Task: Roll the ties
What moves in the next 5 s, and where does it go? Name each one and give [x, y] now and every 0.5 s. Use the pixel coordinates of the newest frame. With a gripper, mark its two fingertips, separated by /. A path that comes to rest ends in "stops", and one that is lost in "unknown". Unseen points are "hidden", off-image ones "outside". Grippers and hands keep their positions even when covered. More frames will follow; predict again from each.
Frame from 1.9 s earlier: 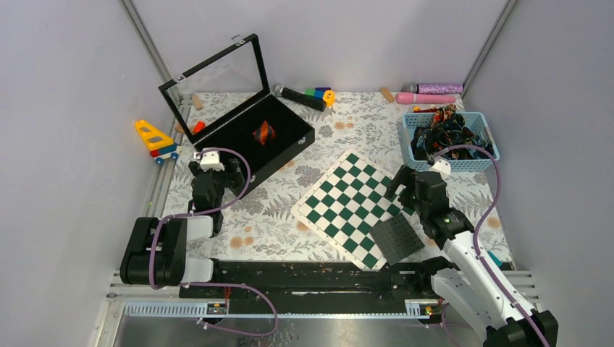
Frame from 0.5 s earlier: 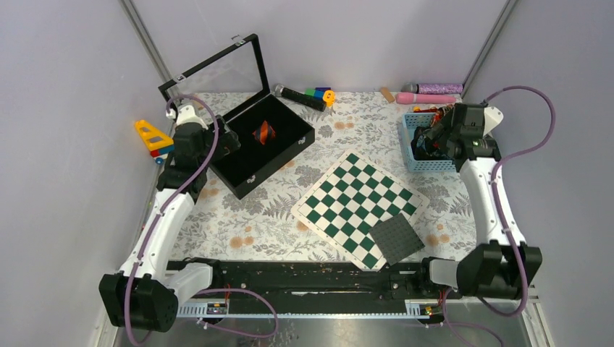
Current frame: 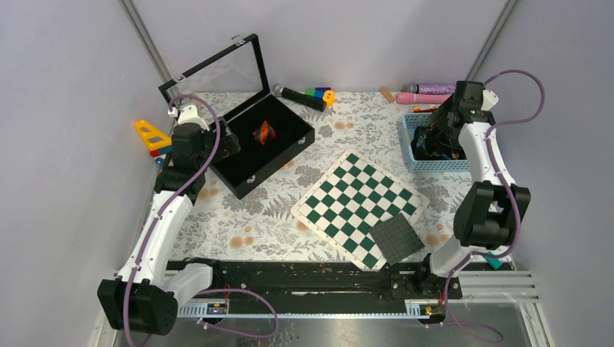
blue floral tie: [441, 137] [441, 137] [441, 137] [443, 136] [443, 124] [443, 103] [419, 82] [388, 110] [374, 125] [375, 129] [377, 132]
robot's left gripper: [207, 147]/[235, 137] [207, 147]/[235, 137] [206, 147]/[234, 137] [206, 147]/[233, 137] [206, 147]/[233, 137] [208, 147]/[234, 137] [238, 127]/[261, 125] [306, 140]/[329, 161] [328, 140]/[359, 156] [339, 131]/[373, 145] [341, 131]/[373, 139]
robot's right gripper: [437, 121]/[453, 135] [436, 119]/[451, 132] [436, 127]/[446, 135] [440, 127]/[440, 127] [457, 93]/[457, 93] [455, 67]/[455, 67] [431, 44]/[431, 44] [394, 67]/[394, 67] [393, 82]/[393, 82] [395, 89]/[395, 89] [395, 95]/[395, 95]

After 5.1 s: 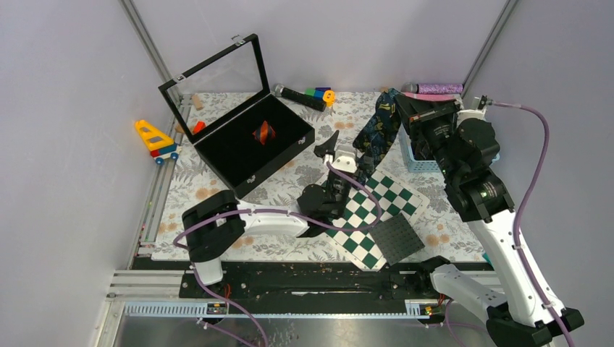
blue floral tie: [378, 133] [380, 140] [376, 141] [370, 140] [367, 142] [362, 141] [356, 136] [328, 127] [299, 118] [284, 112] [275, 113]
robot's left gripper: [338, 130]/[369, 136] [323, 124]/[351, 125] [304, 113]/[324, 112] [303, 90]/[310, 90] [309, 79]/[313, 80] [315, 78]/[315, 78] [321, 49]/[322, 50] outside [302, 9]/[303, 10] [280, 7]/[282, 7] [268, 12]/[270, 13]
robot's right gripper: [397, 96]/[397, 96] [404, 106]/[404, 106] [401, 114]/[401, 114] [394, 124]/[394, 124] [386, 133]/[386, 133] [370, 133]/[370, 133] [370, 125]/[375, 131] [374, 137]/[388, 139] [345, 150]/[358, 147] [309, 173]/[325, 160] [291, 185]/[301, 162]

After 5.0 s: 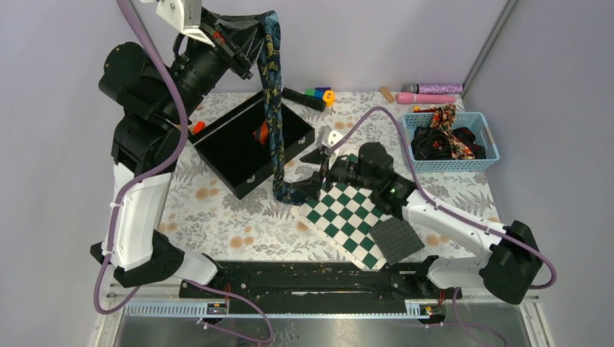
blue floral tie: [274, 113] [270, 119] [269, 122] [268, 124] [267, 127] [266, 130] [267, 134] [274, 142] [302, 151] [336, 160] [369, 169]
robot's left gripper: [269, 14]/[270, 15] [262, 30]/[264, 31] [260, 32]/[261, 33] [260, 32]/[261, 33] [254, 34]/[255, 35] [249, 33]/[251, 34] [244, 34]/[245, 35] [221, 36]/[222, 37] [239, 39]/[240, 40] [250, 47]/[252, 47] [284, 79]/[285, 79]
robot's right gripper: [291, 183]/[300, 160] [290, 179]/[287, 155] [279, 182]/[274, 165] [275, 202]/[269, 186] [282, 214]/[275, 200] [282, 220]/[278, 210] [282, 217]/[281, 214] [301, 183]/[301, 183] [314, 159]/[314, 159] [358, 172]/[358, 172] [421, 205]/[421, 205]

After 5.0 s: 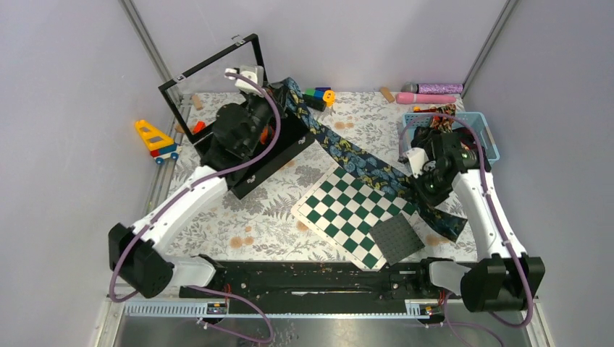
blue floral tie: [372, 170] [375, 183] [377, 195] [376, 195] [377, 195] [378, 196] [382, 198] [386, 202] [391, 207] stops
robot's left gripper: [287, 82]/[288, 82] [314, 116]/[314, 116] [297, 131]/[298, 130] [277, 135]/[288, 131] [276, 135]/[283, 133] [281, 130]/[283, 129] [297, 135]/[300, 134] [295, 141]/[300, 138] [286, 145]/[294, 142] [286, 133]/[295, 132] [288, 142]/[299, 145]
robot's right gripper: [423, 207]/[423, 207] [435, 229]/[435, 229] [437, 232]/[437, 232] [434, 233]/[434, 233] [432, 233]/[432, 233] [431, 232]/[431, 232] [434, 236]/[434, 236] [430, 231]/[435, 226] [419, 200]/[442, 189] [405, 146]/[433, 151] [403, 149]/[430, 158]

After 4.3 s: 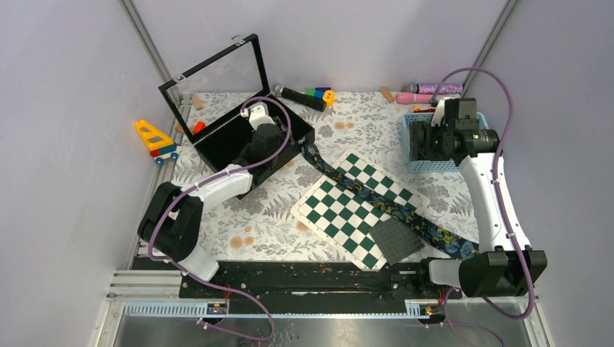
robot's left gripper: [280, 134]/[289, 131] [290, 137]/[301, 138] [283, 145]/[293, 147] [284, 145]/[292, 146] [273, 141]/[283, 141] [263, 121]/[276, 120] [259, 146]/[270, 143] [258, 148]/[268, 144] [257, 147]/[267, 143] stops
robot's right gripper: [411, 155]/[440, 154] [401, 149]/[427, 158] [403, 148]/[428, 157] [392, 151]/[418, 159] [391, 151]/[417, 159] [384, 144]/[406, 151] [331, 157]/[344, 161] [315, 146]/[317, 147] [305, 145]/[306, 146] [295, 157]/[296, 157] [305, 126]/[305, 126]

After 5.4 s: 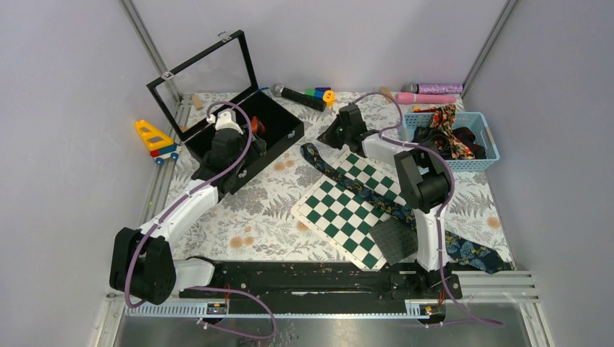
robot's left gripper: [253, 146]/[263, 142] [253, 146]/[263, 142] [253, 146]/[263, 142] [253, 146]/[263, 142] [253, 146]/[263, 142] [251, 145]/[262, 141] [251, 148]/[262, 143] [269, 147]/[280, 142] [290, 160]/[303, 155] stops
robot's right gripper: [319, 138]/[319, 138] [310, 148]/[310, 148] [307, 151]/[307, 151] [304, 154]/[304, 154] [304, 158]/[305, 158] [301, 159]/[302, 159] [299, 152]/[300, 152] [325, 141]/[328, 142] [356, 151]/[364, 153] [356, 159]/[365, 161] [358, 163]/[367, 165]

